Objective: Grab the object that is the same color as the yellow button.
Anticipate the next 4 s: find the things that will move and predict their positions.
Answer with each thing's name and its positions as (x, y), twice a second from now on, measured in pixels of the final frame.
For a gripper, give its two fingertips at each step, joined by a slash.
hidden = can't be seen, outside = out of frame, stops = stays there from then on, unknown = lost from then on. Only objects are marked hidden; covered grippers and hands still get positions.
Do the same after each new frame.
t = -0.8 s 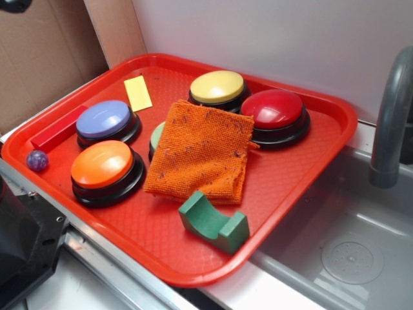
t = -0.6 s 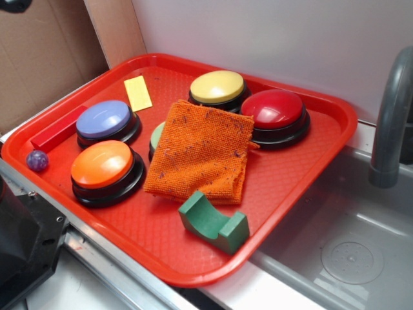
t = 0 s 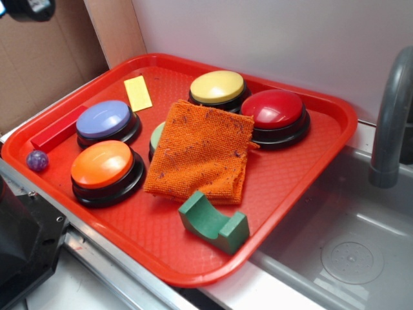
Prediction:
yellow rectangular card: (138, 94) (138, 94) (138, 94) (138, 94) (138, 94) (137, 93) (134, 88) (141, 59) (150, 34)
robot's right gripper: (7, 10)/(44, 8) (42, 21)/(91, 17) (75, 44)/(123, 36) (98, 70)/(140, 60) (112, 81)/(151, 70) (117, 86)/(152, 75) (119, 83)/(147, 75) (130, 46)/(161, 41) (151, 14)/(182, 12)

